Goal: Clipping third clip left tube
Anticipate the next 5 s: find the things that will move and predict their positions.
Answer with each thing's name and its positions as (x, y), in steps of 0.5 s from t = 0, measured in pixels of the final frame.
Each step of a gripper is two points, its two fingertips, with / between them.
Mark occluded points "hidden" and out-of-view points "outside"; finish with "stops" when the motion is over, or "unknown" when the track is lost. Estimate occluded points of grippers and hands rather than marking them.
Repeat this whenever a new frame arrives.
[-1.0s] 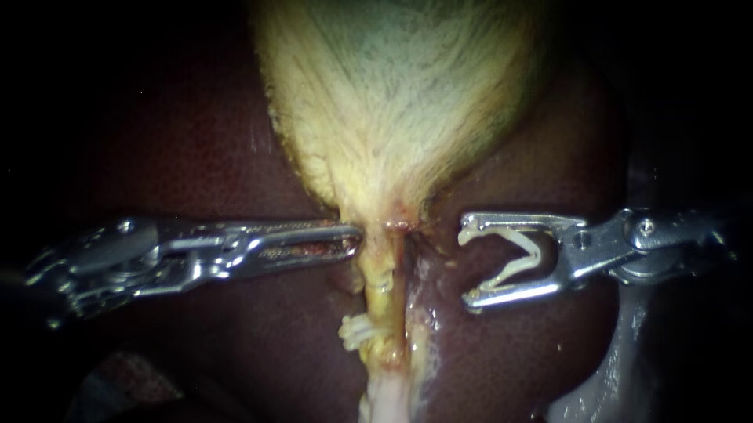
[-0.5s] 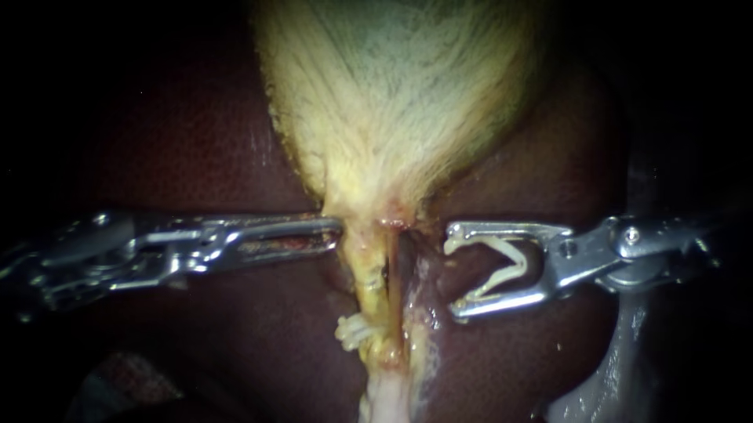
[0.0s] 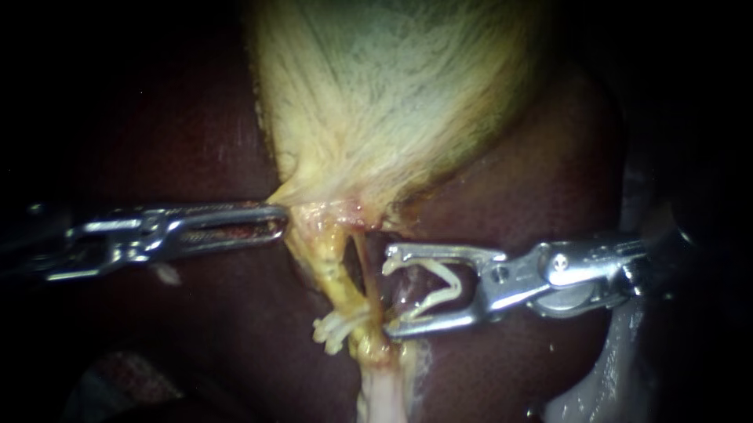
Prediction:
white surgical clip: (424, 289) (385, 291) (360, 300) (392, 295) (398, 297) (380, 299) (365, 301) (344, 310) (338, 308) (333, 307) (328, 305)
left gripper: (287, 211)/(284, 231) (281, 219)/(278, 239) (281, 222)/(278, 243) (282, 221)/(279, 241) (282, 220)/(279, 240) (284, 220)/(280, 240) (286, 222)/(282, 243) (288, 224)/(285, 247) stops
right gripper: (387, 251)/(388, 331) (352, 253)/(350, 330) (337, 264)/(324, 336) (359, 261)/(354, 334) (364, 262)/(360, 338) (347, 264)/(343, 339) (337, 268)/(330, 339) (324, 276)/(311, 349) (318, 274)/(304, 347) (313, 273)/(298, 344) (307, 273)/(292, 340)

